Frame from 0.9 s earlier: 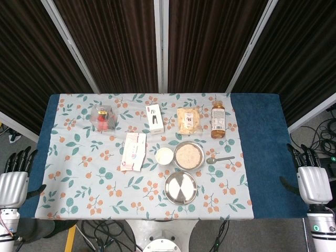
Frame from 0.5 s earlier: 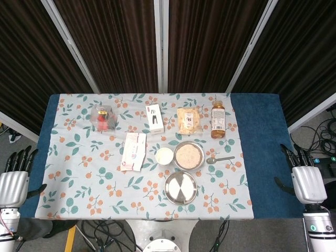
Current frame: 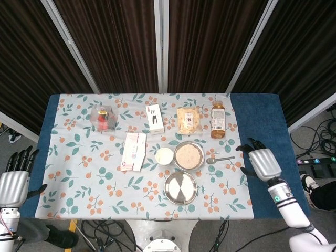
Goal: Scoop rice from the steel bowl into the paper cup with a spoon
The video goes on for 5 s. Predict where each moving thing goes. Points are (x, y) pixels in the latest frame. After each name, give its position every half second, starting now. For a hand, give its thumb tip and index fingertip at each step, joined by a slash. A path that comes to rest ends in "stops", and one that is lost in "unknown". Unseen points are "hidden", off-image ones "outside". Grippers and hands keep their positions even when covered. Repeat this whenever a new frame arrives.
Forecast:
metal spoon: (219, 160) (219, 160) (219, 160) (219, 160) (219, 160) (219, 158) (209, 152) (201, 150) (195, 150) (193, 151) (196, 149)
right robot hand: (241, 168)/(236, 150) (226, 164)/(223, 153) (224, 161)/(222, 155) (224, 161)/(222, 156) (224, 161)/(221, 157) (225, 160)/(222, 156) (214, 153)/(210, 148) (205, 149)/(200, 145) (197, 149)/(192, 145) (194, 150)/(189, 146) (199, 148)/(194, 144)

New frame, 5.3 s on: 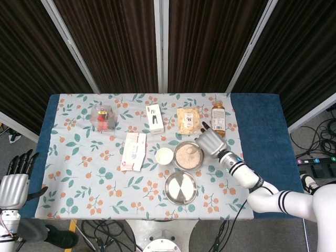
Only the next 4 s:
metal spoon: (198, 147) (185, 148) (173, 148) (170, 146) (169, 146) (171, 147) (175, 152) (185, 170) (185, 184)
right robot hand: (203, 146)/(197, 142) (188, 147)/(181, 141) (174, 148)/(169, 143) (170, 147)/(165, 143) (169, 148)/(164, 144) (172, 149)/(165, 145) (177, 153)/(169, 148) (189, 168)/(183, 161) (189, 182)/(182, 176)

